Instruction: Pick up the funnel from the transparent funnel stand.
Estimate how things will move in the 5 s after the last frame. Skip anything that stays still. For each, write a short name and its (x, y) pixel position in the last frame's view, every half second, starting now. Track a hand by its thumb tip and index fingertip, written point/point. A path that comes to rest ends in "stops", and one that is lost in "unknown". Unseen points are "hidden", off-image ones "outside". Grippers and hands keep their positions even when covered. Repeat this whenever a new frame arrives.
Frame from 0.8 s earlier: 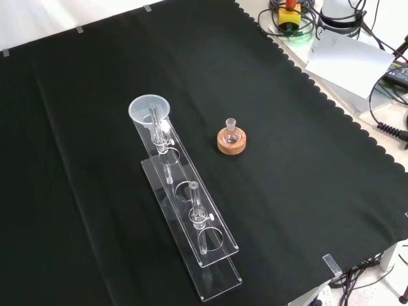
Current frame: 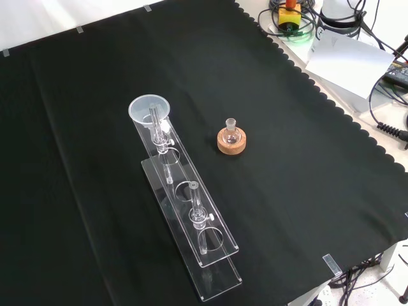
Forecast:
white five-fingered robot hand: outside outside (198, 2)/(150, 0) (190, 36)/(139, 33) (182, 73)/(128, 68) (186, 87)/(126, 82) (183, 99)/(124, 96) (180, 110)/(122, 110) (177, 118)/(121, 120) (177, 119)/(122, 122) (178, 115)/(126, 118)

